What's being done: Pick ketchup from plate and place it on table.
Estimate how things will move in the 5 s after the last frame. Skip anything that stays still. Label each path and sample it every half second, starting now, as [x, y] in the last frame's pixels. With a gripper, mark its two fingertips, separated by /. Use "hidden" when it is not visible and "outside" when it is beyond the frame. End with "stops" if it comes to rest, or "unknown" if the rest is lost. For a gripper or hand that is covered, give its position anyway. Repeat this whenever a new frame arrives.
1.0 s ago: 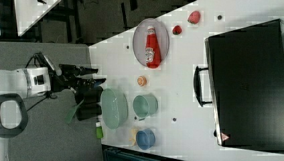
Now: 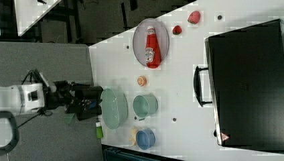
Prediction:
red ketchup bottle: [153, 49] [153, 49] [153, 49] [153, 49] [153, 49] [152, 48] [148, 48] [142, 49] [136, 49] [103, 51] [125, 67]
black two-finger gripper: [91, 88]/[101, 101] [107, 80]/[115, 89] [123, 72]/[130, 78] [139, 64]/[144, 66] [149, 56]/[153, 56] [155, 56]/[159, 56] [153, 57]/[158, 56] [148, 58]/[153, 57] [143, 59]/[148, 59] [113, 65]/[119, 63] [132, 79]/[138, 79]

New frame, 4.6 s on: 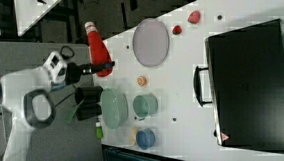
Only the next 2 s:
red ketchup bottle: [99, 52] [128, 69] [158, 87] [167, 90] [169, 89]
black two-finger gripper: [109, 65]/[114, 64] [135, 81]/[141, 81] [161, 97]/[167, 99] [160, 97]/[168, 103] [150, 93]/[163, 101]

